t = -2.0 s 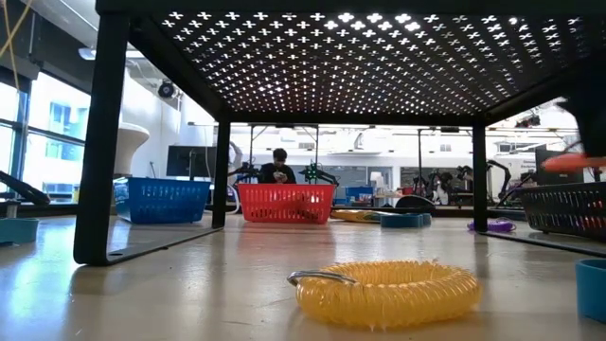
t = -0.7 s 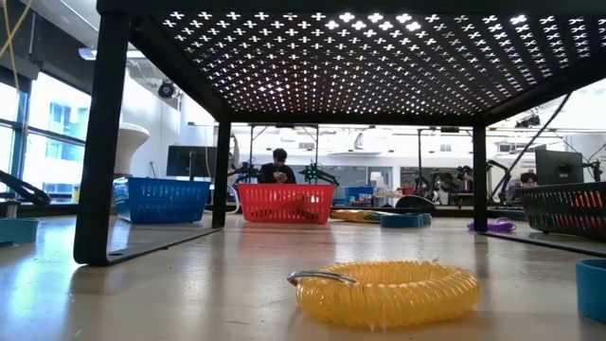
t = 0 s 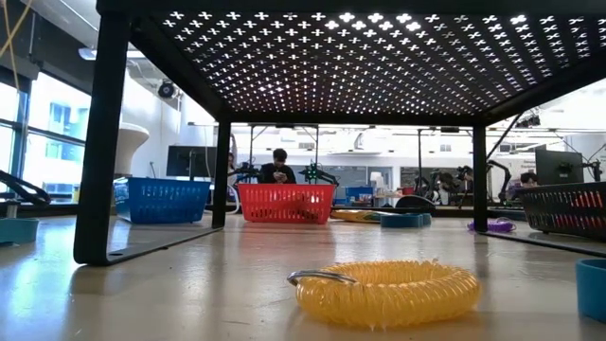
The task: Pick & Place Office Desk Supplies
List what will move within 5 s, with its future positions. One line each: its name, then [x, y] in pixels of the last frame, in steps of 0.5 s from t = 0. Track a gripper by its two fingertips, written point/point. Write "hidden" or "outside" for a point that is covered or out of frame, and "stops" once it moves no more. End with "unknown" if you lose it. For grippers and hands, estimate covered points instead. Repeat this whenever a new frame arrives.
teal rubber band: [594, 289] [594, 289] [594, 289] [594, 289] [594, 289] [592, 289] [570, 213] [540, 133] [421, 128] [407, 90] hidden

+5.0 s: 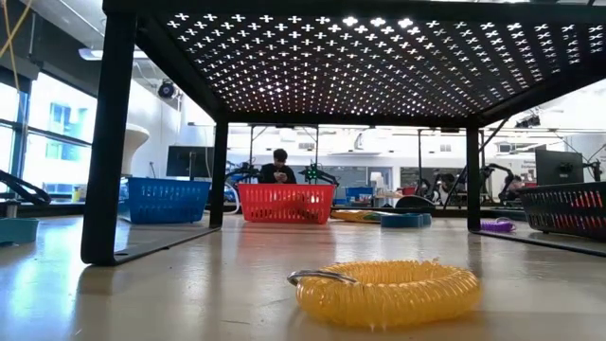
teal rubber band: hidden hidden hidden [118, 59] [146, 114] [145, 160] [150, 175] [153, 182] [154, 188] stops
left gripper: outside outside outside [123, 24]/[129, 24] [140, 86]/[146, 86] [138, 145]/[144, 145] [151, 165]/[157, 164] [147, 175]/[153, 174] [137, 185]/[144, 185] [143, 186]/[149, 186] [147, 189]/[154, 189]

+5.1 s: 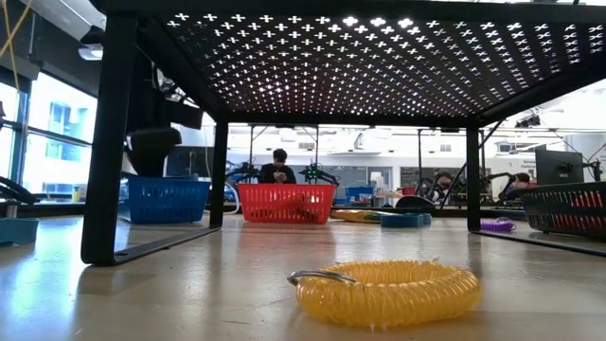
blue plastic basket: [162, 200] [162, 200] [150, 201] stops
left gripper: [148, 189]/[154, 189] [145, 196]/[153, 196] [123, 198]/[132, 198] [124, 197]/[133, 197] [141, 194]/[150, 194] [155, 188]/[162, 189] [137, 153]/[144, 153] [102, 123]/[110, 123] outside outside outside

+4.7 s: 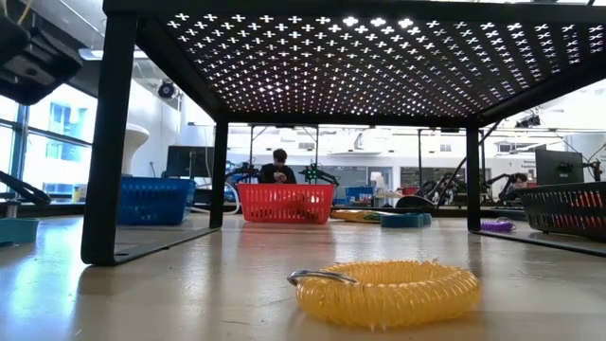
teal rubber band: [15, 231] [15, 231] [15, 231] [25, 231] [31, 232] [26, 227] [63, 169] [123, 101] [159, 123] [153, 159] [153, 173]
left gripper: outside outside [40, 188]/[45, 186] [23, 222]/[30, 221] [12, 236]/[20, 235] [6, 220]/[15, 218] [51, 148]/[59, 147] [122, 73]/[129, 72] [171, 95]/[178, 94] [156, 136]/[163, 135] [150, 155]/[157, 154]

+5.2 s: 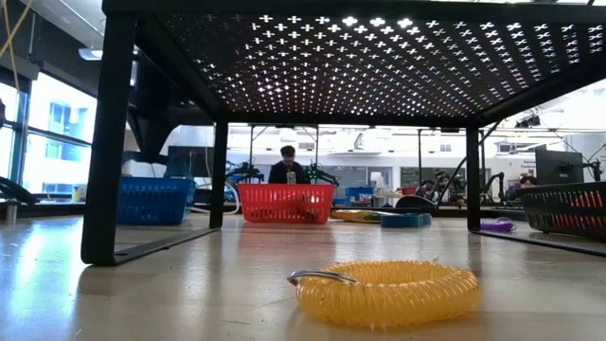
left gripper: [149, 161]/[155, 160] [150, 161]/[157, 160] [152, 160]/[159, 159] [146, 170]/[153, 170] [136, 186]/[146, 186] [115, 169]/[126, 169] [55, 126]/[64, 125] [20, 99]/[26, 99] outside outside outside

